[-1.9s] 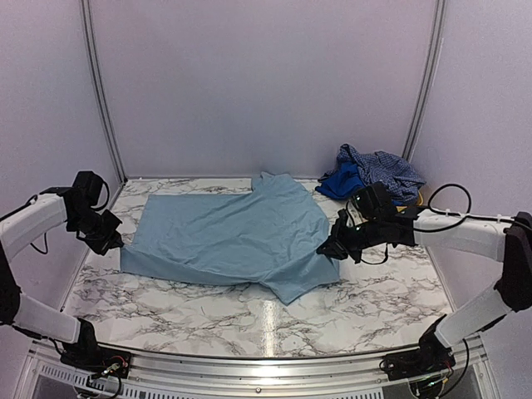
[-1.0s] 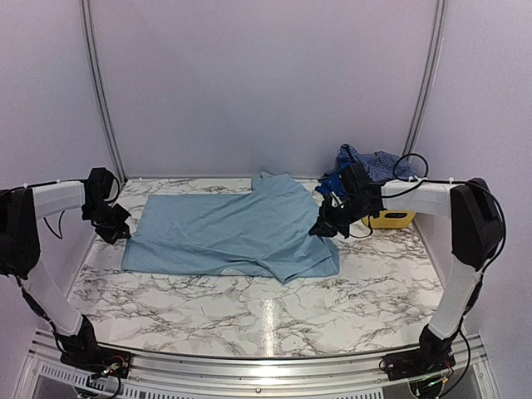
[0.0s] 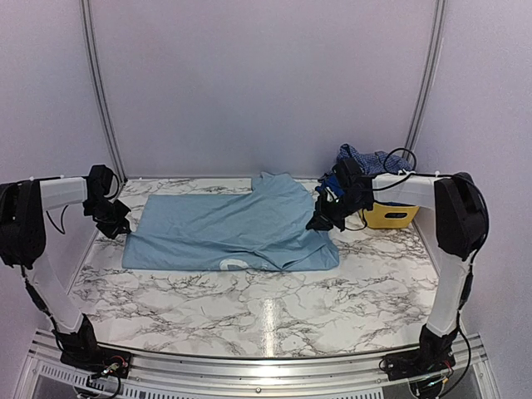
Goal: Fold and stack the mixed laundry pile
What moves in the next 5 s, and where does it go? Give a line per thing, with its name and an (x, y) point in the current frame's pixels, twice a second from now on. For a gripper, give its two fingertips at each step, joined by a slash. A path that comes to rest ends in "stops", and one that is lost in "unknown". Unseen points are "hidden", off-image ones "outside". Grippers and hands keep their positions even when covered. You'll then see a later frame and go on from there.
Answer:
light blue T-shirt: (238, 228) (238, 227) (238, 227) (238, 227) (238, 227) (238, 228) (237, 233) (238, 241) stops
robot's left gripper: (129, 231)/(129, 231) (130, 230)/(130, 230) (121, 230)/(134, 215) (114, 258)/(126, 243) (118, 274)/(127, 262) (122, 271)/(128, 264) (124, 269)/(124, 269) (118, 281)/(120, 278) (156, 231)/(171, 221) (266, 261)/(274, 272) (278, 278)/(281, 290)
robot's right gripper: (308, 227)/(308, 227) (309, 225)/(309, 225) (313, 216)/(325, 225) (332, 239)/(344, 247) (319, 257)/(331, 259) (323, 260)/(332, 260) (332, 264)/(332, 264) (337, 282)/(342, 282) (328, 252)/(341, 254) (328, 253)/(338, 256) (326, 258)/(334, 261)

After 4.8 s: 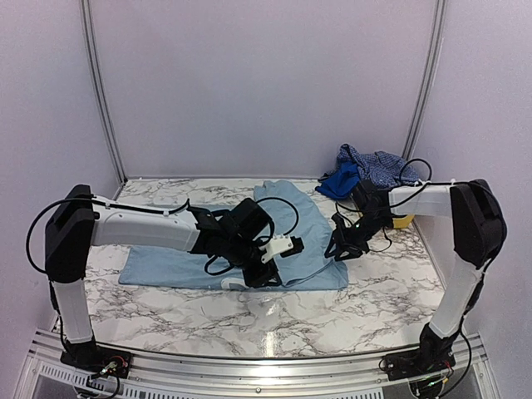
robot's left gripper: (276, 273)/(280, 285) (283, 278)/(286, 290) (288, 282)/(289, 292) (289, 285)/(289, 290) (286, 281)/(286, 281) (278, 260)/(279, 263) (288, 276)/(289, 285) (286, 283)/(286, 284) (284, 266)/(285, 272) (287, 274)/(289, 284) (286, 279)/(287, 285)
robot's right gripper: (326, 255)/(335, 258) (328, 258)/(331, 259) (327, 257)/(329, 258) (328, 255)/(329, 255) (327, 248)/(327, 248) (322, 239)/(322, 239) (323, 242)/(324, 242) stops

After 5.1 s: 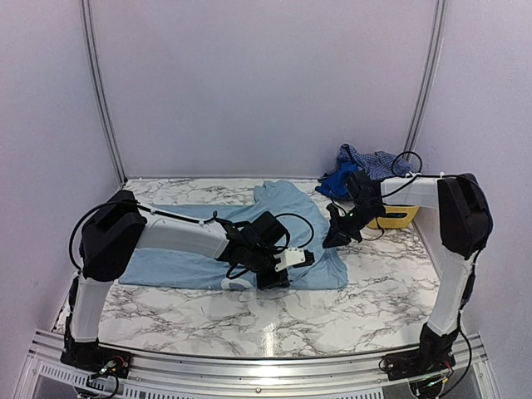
robot's left gripper: (286, 278)/(288, 287) (291, 274)/(293, 282) (291, 272)/(293, 280) (290, 276)/(291, 281) (289, 272)/(289, 272) (269, 238)/(269, 238) (265, 233)/(265, 233) (244, 216)/(257, 231) (193, 188)/(220, 190) (137, 268)/(164, 257) (122, 297)/(148, 280)
robot's right gripper: (324, 245)/(324, 246) (324, 246)/(324, 246) (325, 247)/(325, 247) (325, 247)/(325, 247) (324, 247)/(324, 247) (319, 238)/(319, 238) (313, 229)/(313, 229) (303, 206)/(313, 214) (287, 235)/(300, 238) (300, 267)/(313, 268) (306, 274)/(319, 274)

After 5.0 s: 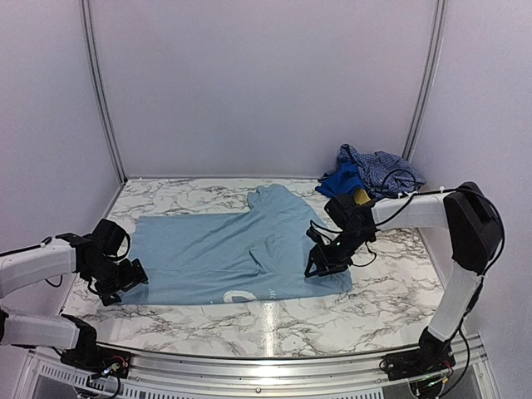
robot's left gripper: (121, 298)/(146, 281) (123, 286)/(151, 271) (121, 290)/(148, 275) (126, 219)/(153, 207) (133, 207)/(157, 195) (134, 217)/(158, 207) (134, 218)/(147, 213) (139, 220)/(146, 217) (146, 217)/(146, 217) stops
robot's right gripper: (307, 274)/(320, 274) (307, 275)/(320, 274) (306, 287)/(319, 287) (302, 193)/(314, 194) (299, 203)/(311, 203) (298, 205)/(307, 204) (299, 205)/(299, 205) (300, 205)/(300, 205) (301, 199)/(301, 199) (301, 188)/(302, 188) (297, 198)/(305, 200)

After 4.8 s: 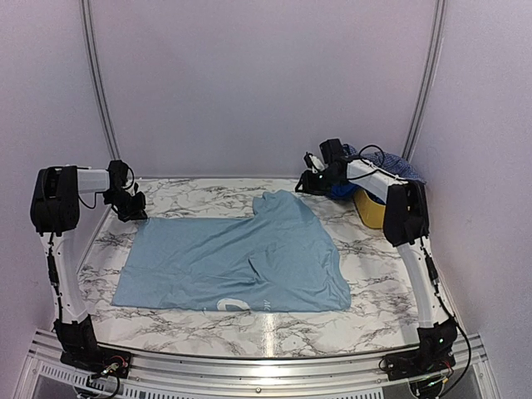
light blue T-shirt: (238, 260) (238, 260) (238, 259) (238, 259) (236, 261) (234, 269) stops
robot's left gripper: (146, 217)/(146, 217) (147, 217)/(147, 217) (147, 214)/(147, 214) (143, 208)/(143, 208) (137, 213)/(137, 213) (128, 224)/(128, 224) (127, 241)/(127, 241) (125, 230)/(125, 230) (114, 231)/(129, 227) (135, 151)/(151, 141) (248, 207)/(269, 206)
robot's right gripper: (297, 191)/(306, 192) (296, 202)/(299, 202) (299, 193)/(299, 193) (303, 190)/(303, 190) (310, 197)/(310, 198) (314, 225)/(314, 225) (316, 244)/(316, 244) (317, 237)/(317, 237) (312, 259)/(323, 260) (317, 210)/(329, 212) (316, 232)/(326, 235)

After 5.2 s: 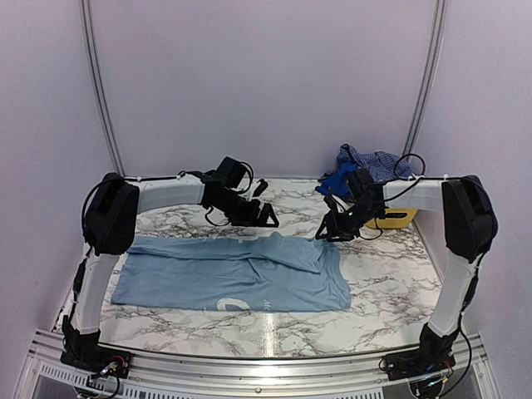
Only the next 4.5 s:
robot's left gripper: (255, 225)/(276, 225) (264, 235)/(280, 235) (271, 232)/(281, 232) (277, 232)/(279, 232) (277, 226)/(277, 226) (277, 234)/(277, 234) (277, 236)/(277, 236) (277, 235)/(277, 235) (276, 235)/(276, 235) (265, 244)/(265, 244)
robot's right gripper: (316, 237)/(327, 240) (318, 243)/(324, 245) (319, 244)/(323, 245) (320, 244)/(322, 244) (318, 243)/(319, 244) (318, 250)/(323, 251) (315, 242)/(321, 243) (311, 246)/(316, 247) (313, 239)/(313, 239) (310, 264)/(310, 264)

